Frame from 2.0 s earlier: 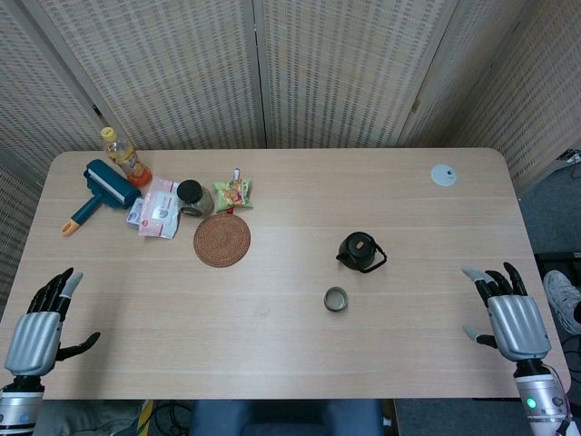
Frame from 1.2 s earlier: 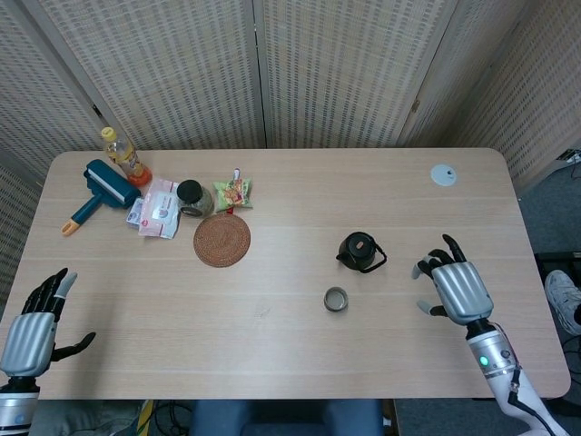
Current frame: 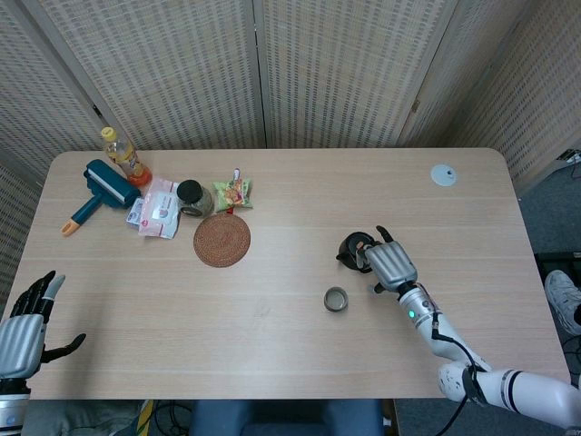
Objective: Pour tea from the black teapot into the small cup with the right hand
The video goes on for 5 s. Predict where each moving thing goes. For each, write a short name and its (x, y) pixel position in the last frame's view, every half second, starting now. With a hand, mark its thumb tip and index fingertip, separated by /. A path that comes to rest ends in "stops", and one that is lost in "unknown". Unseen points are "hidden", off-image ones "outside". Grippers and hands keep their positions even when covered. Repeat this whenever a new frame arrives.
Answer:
black teapot: (360, 252) (360, 252) (360, 252) (360, 252) (360, 253) (360, 253) (361, 253) (362, 254) (365, 255) (368, 260) (371, 264)
left robot hand: (84, 334)/(64, 275) (85, 335)/(65, 276) (85, 337)/(65, 277) (83, 338)/(62, 278) stops
right robot hand: (369, 288)/(360, 266) (369, 287)/(361, 265) (353, 286)/(361, 263) (353, 291)/(363, 267) (355, 295)/(365, 269) (359, 298)/(366, 270) (367, 295)/(368, 267) (367, 288)/(369, 264) (357, 280)/(372, 259) (351, 266)/(374, 254) (349, 263)/(376, 253)

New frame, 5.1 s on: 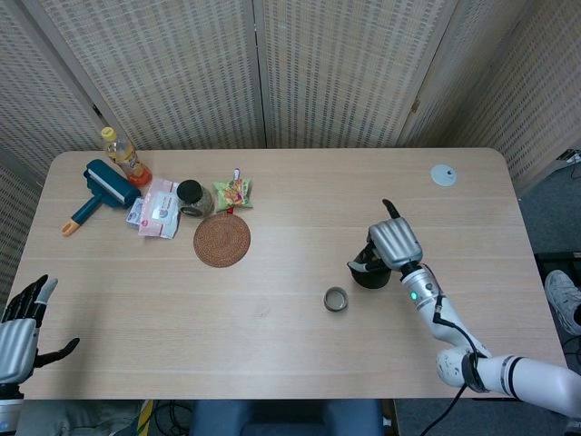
black teapot: (371, 265) (372, 260) (370, 263) (363, 265) (355, 269) (352, 272) (353, 273) (355, 272) stops
right robot hand: (349, 263)/(376, 253) (352, 255)/(376, 252) (351, 251)/(371, 253) (345, 253)/(364, 255) (336, 262)/(353, 259) (330, 270)/(345, 265) (328, 276)/(341, 269) (330, 278)/(341, 271) (331, 284)/(338, 274) (332, 289)/(338, 279) (332, 290)/(337, 281)

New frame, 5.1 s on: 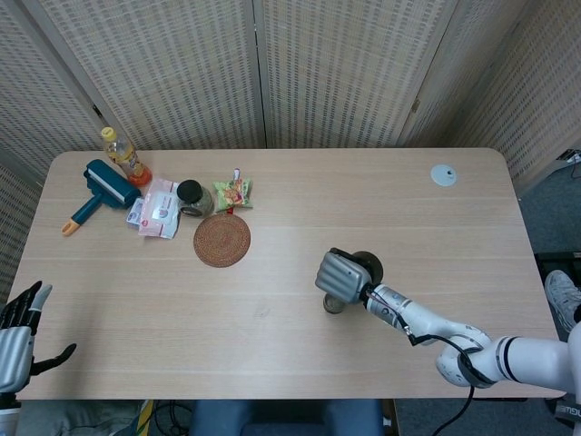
black teapot: (360, 271) (358, 272) (357, 270) (356, 263) (355, 258) (351, 257) (350, 257) (352, 258) stops
left robot hand: (75, 344)/(51, 285) (77, 343)/(53, 284) (79, 342)/(56, 283) (82, 343)/(60, 284) (84, 344)/(63, 285) (84, 346)/(63, 286) (82, 346)/(61, 287) (82, 347)/(61, 288) (82, 347)/(61, 288) (83, 345)/(62, 285) (84, 341)/(63, 281)
right robot hand: (332, 291)/(337, 281) (332, 286)/(341, 277) (336, 269)/(352, 265) (341, 255)/(363, 250) (340, 260)/(364, 247) (339, 263)/(359, 248) (339, 265)/(356, 250) (340, 266)/(356, 251) (341, 267)/(353, 246) (348, 262)/(347, 227) (370, 253)/(357, 211)

